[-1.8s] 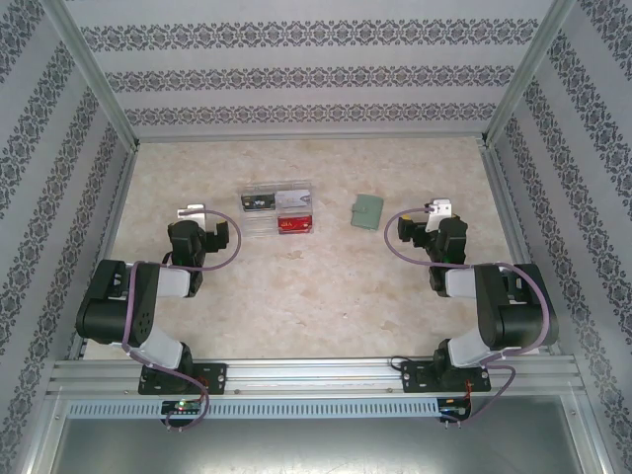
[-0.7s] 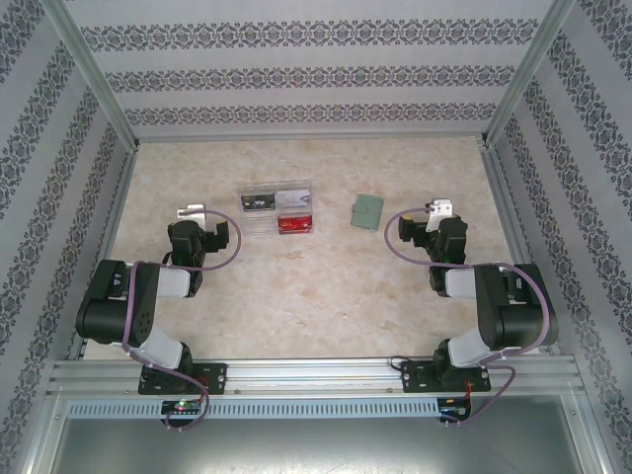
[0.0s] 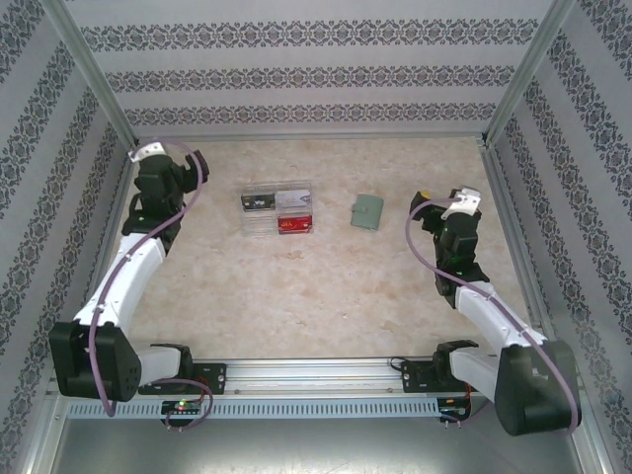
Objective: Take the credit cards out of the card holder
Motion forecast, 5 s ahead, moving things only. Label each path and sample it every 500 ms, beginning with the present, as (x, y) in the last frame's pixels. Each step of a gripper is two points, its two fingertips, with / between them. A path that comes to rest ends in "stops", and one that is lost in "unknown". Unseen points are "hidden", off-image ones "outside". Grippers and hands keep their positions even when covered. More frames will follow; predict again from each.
green card holder: (366, 211) (366, 211) (366, 211) (365, 211) (361, 215) (345, 244) (323, 282) (316, 286) stops
robot's left gripper: (162, 170)/(196, 155) (227, 196)/(255, 183) (236, 222)/(267, 212) (239, 233)/(268, 224) (238, 239)/(267, 231) (237, 240)/(265, 232) (236, 246)/(266, 239) (254, 267)/(286, 263) (293, 282)/(313, 283) (309, 285)/(323, 286) (310, 287)/(319, 288)
robot's right gripper: (428, 190)/(462, 202) (397, 193)/(424, 206) (364, 182)/(393, 193) (353, 199)/(382, 208) (356, 204)/(376, 209) (342, 235)/(361, 237) (304, 281)/(330, 280) (317, 261)/(352, 258) (358, 261)/(391, 261) stops

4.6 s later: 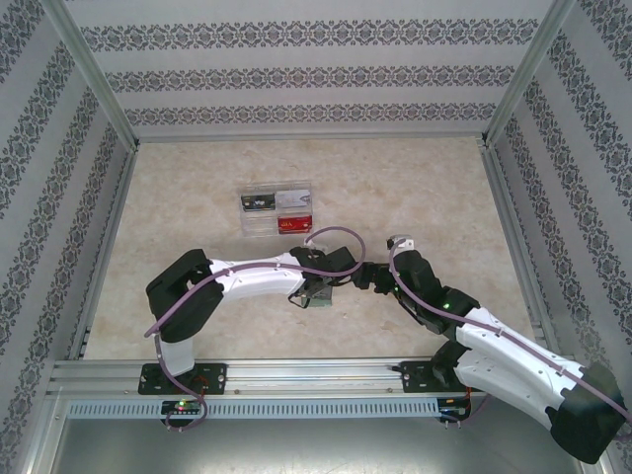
robot's left gripper: (309, 286)/(322, 288) (312, 287)/(316, 288) (311, 289)/(311, 289) (313, 288)/(313, 288) (310, 290)/(310, 290) (286, 285)/(287, 285) (301, 288)/(314, 289) (306, 289)/(321, 290) (314, 286)/(314, 286) (282, 285)/(282, 285) (287, 276)/(288, 276)
robot's right gripper: (358, 261)/(390, 262) (356, 263)/(387, 263) (340, 275)/(357, 276) (318, 284)/(333, 287) (317, 286)/(317, 286) (324, 284)/(325, 284) (321, 287)/(321, 287) (323, 288)/(324, 288) (322, 286)/(323, 286) (324, 283)/(324, 284) (319, 285)/(333, 288)

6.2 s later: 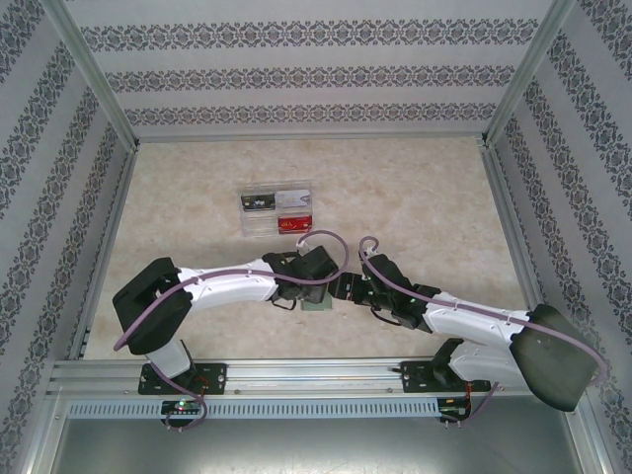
robot's left gripper: (303, 286)/(322, 291) (305, 286)/(309, 287) (303, 275)/(304, 275) (303, 273)/(304, 273) (304, 273)/(304, 273) (303, 273)/(304, 273) (289, 282)/(289, 282) (273, 276)/(276, 276) (257, 274)/(286, 275) (284, 291)/(293, 289) (285, 298)/(296, 297)
robot's right gripper: (331, 280)/(350, 284) (333, 282)/(352, 286) (321, 284)/(340, 286) (310, 285)/(330, 286) (307, 284)/(330, 287) (308, 284)/(328, 286) (327, 286)/(330, 286) (327, 286)/(328, 286) stops

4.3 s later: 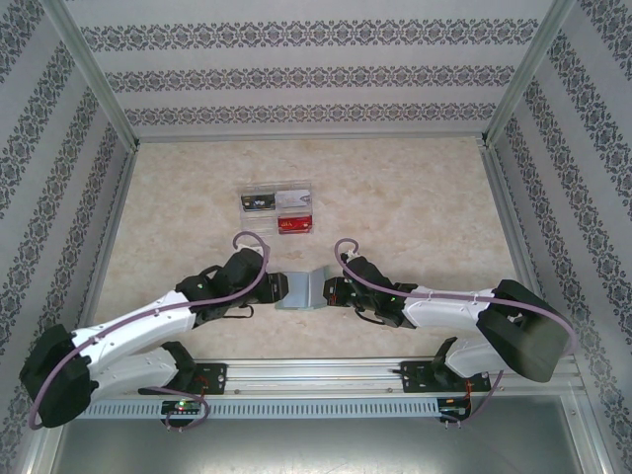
robot's left gripper: (275, 286)/(289, 285) (286, 295)/(296, 294) (288, 297)/(298, 296) (292, 296)/(305, 294) (287, 294)/(302, 292) (288, 295)/(302, 293) (289, 296)/(303, 294) (289, 294)/(302, 293) (294, 296)/(309, 294) (301, 296)/(317, 295) (321, 293)/(333, 293)
robot's right gripper: (324, 285)/(325, 285) (324, 285)/(325, 286) (324, 285)/(325, 285) (325, 286)/(325, 286) (325, 287)/(330, 287) (328, 288)/(328, 288) (328, 288)/(328, 288) (328, 289)/(328, 289) (328, 289)/(328, 289) (328, 289)/(328, 289) (334, 281)/(340, 282)

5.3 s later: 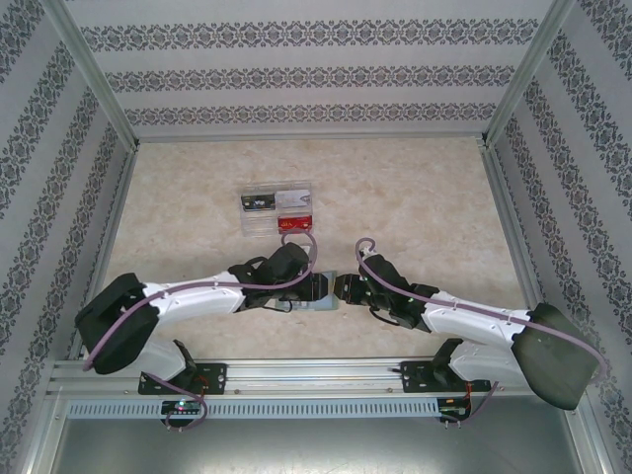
robot's left gripper: (319, 289)/(330, 289) (290, 289)/(299, 289) (291, 294)/(296, 293) (291, 294)/(296, 294) (291, 294)/(295, 294) (291, 294)/(295, 294) (291, 294)/(295, 294) (291, 294)/(292, 294) (289, 294)/(291, 294) (285, 295)/(288, 295) (285, 298)/(287, 297)
robot's right gripper: (336, 281)/(344, 282) (331, 285)/(339, 286) (320, 283)/(324, 283) (306, 287)/(309, 287) (303, 287)/(306, 287) (306, 289)/(310, 290) (305, 288)/(306, 289) (313, 289)/(314, 289) (311, 288)/(314, 289) (306, 284)/(310, 285) (305, 286)/(309, 287)

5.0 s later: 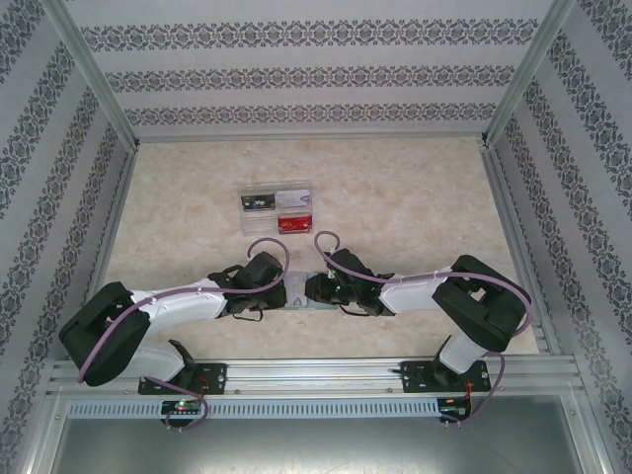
white credit card: (294, 289) (294, 289) (297, 290) (296, 290) (295, 289) (294, 288) (297, 287) (299, 286) (299, 286) (305, 286) (316, 286)
robot's right gripper: (305, 286)/(309, 287) (304, 288)/(307, 288) (307, 289)/(308, 289) (310, 290)/(310, 290) (305, 288)/(305, 288) (305, 287)/(306, 288) (308, 287)/(309, 287) (311, 288)/(311, 288) (307, 286)/(311, 287) (312, 285)/(313, 285) (326, 285)/(327, 285)

